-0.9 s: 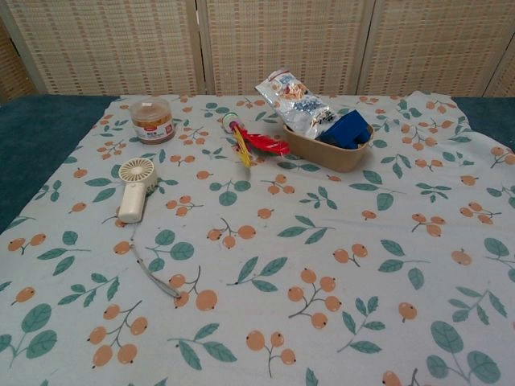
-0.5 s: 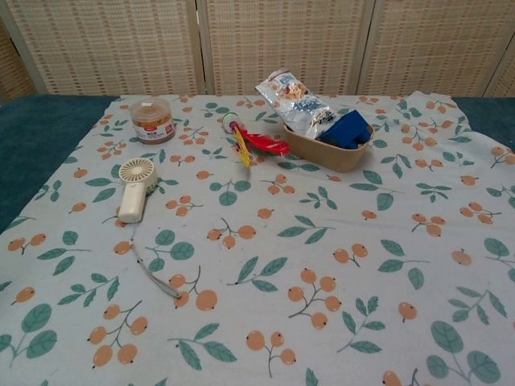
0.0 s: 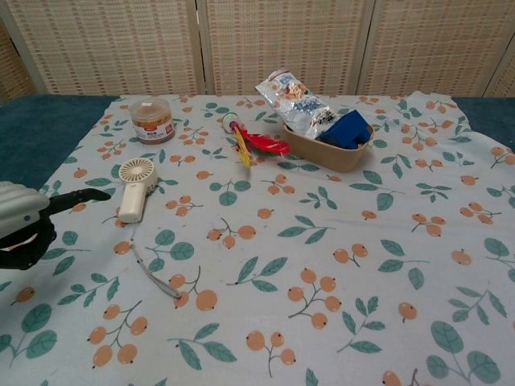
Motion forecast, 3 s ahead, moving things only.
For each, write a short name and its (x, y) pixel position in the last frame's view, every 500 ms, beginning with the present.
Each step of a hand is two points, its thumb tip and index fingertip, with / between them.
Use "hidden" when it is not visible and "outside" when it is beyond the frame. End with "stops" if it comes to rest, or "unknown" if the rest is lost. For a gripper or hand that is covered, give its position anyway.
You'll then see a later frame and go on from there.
left robot hand: (48, 223)/(110, 197) (80, 199)/(129, 178) (85, 200)/(132, 180) (88, 203)/(134, 183) (86, 207)/(134, 184) (86, 203)/(133, 185) (0, 163)/(19, 140)

